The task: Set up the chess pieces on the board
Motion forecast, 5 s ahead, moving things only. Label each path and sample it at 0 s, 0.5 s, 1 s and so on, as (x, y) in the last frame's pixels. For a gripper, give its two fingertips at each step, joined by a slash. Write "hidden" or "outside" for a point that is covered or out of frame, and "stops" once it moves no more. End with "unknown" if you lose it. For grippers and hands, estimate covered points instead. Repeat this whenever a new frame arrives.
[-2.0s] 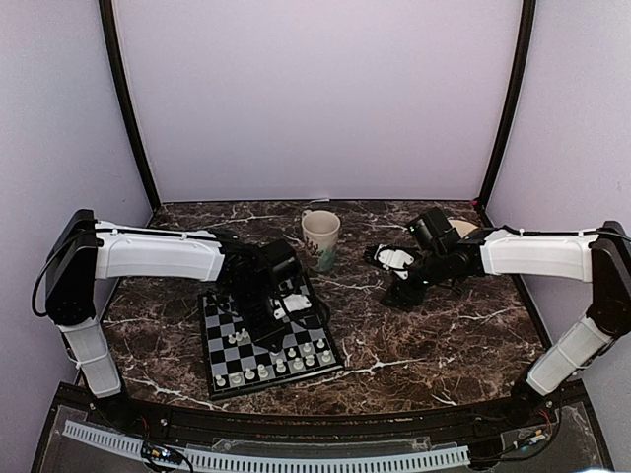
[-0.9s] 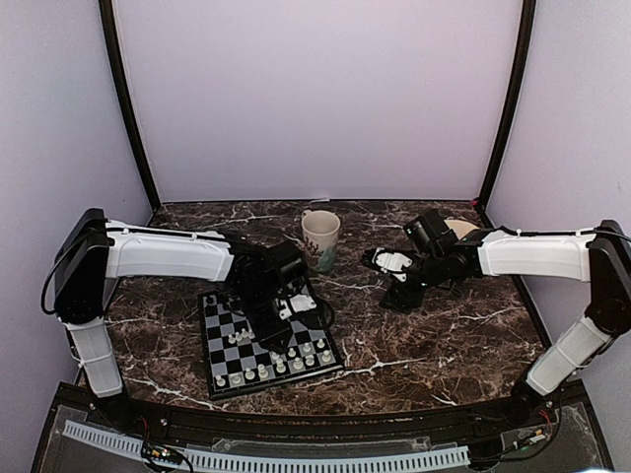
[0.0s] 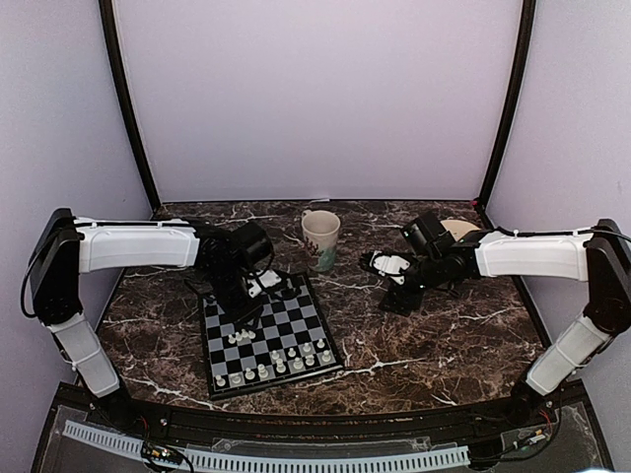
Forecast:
white pawn: (250, 334) (250, 334) (258, 343) (261, 351) (263, 359) stops
robot's left gripper: (247, 320)/(255, 329) (251, 328)/(255, 333) (260, 341)/(261, 343) (265, 350)/(266, 352) (266, 356)/(267, 358) (264, 355)/(268, 361) (264, 342)/(269, 351) (246, 313)/(254, 321) (240, 319)/(248, 325) (242, 329)/(247, 332) (256, 339)/(258, 341)

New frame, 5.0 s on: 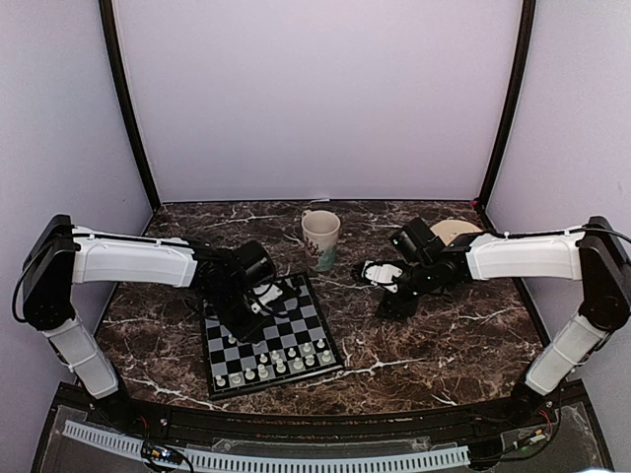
white pawn: (254, 342) (251, 355) (247, 358) (247, 363) stops
robot's left gripper: (256, 339)/(258, 341) (256, 350)/(257, 352) (248, 356)/(250, 358) (248, 361)/(250, 363) (247, 359)/(250, 362) (246, 355)/(253, 363) (257, 351)/(263, 361) (258, 353)/(265, 363) (259, 350)/(266, 360) (263, 346)/(269, 356) (235, 316)/(245, 323)

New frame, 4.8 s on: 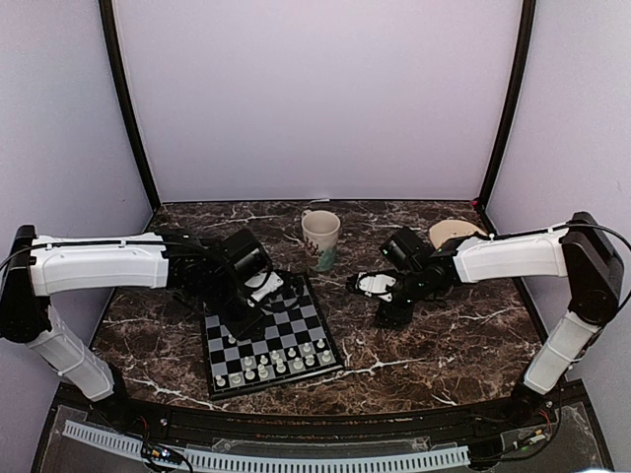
white pawn: (232, 339) (232, 339) (232, 339) (230, 340) (230, 345) (232, 364) stops
robot's left gripper: (252, 323)/(261, 333) (222, 321)/(232, 328) (225, 330)/(233, 335) (230, 336)/(232, 338) (230, 345)/(232, 346) (232, 360)/(234, 362) (233, 363)/(235, 365) (232, 360)/(237, 364) (239, 336)/(249, 343) (238, 331)/(248, 339) (239, 325)/(249, 333)

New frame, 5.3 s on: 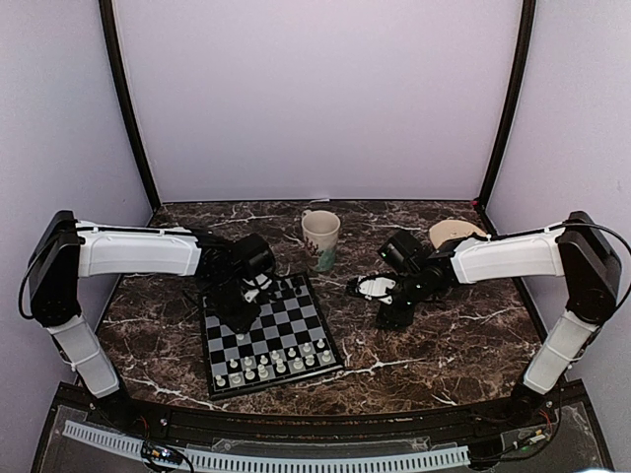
white pawn: (240, 336) (240, 336) (226, 339) (216, 347) (217, 357) (217, 366) stops
robot's left gripper: (237, 324)/(247, 331) (239, 334)/(242, 336) (228, 333)/(231, 335) (213, 344)/(216, 346) (216, 354)/(219, 355) (216, 364)/(219, 365) (217, 367)/(221, 369) (214, 360)/(221, 365) (216, 276)/(236, 291) (180, 203)/(222, 218) (164, 204)/(205, 212)
robot's right gripper: (378, 327)/(384, 300) (378, 327)/(384, 300) (377, 327)/(384, 300) (343, 309)/(351, 274) (340, 320)/(346, 285) (341, 320)/(347, 285) (341, 320)/(348, 284) (343, 318)/(350, 282) (379, 242)/(401, 213) (440, 182)/(473, 177) (462, 181)/(493, 181)

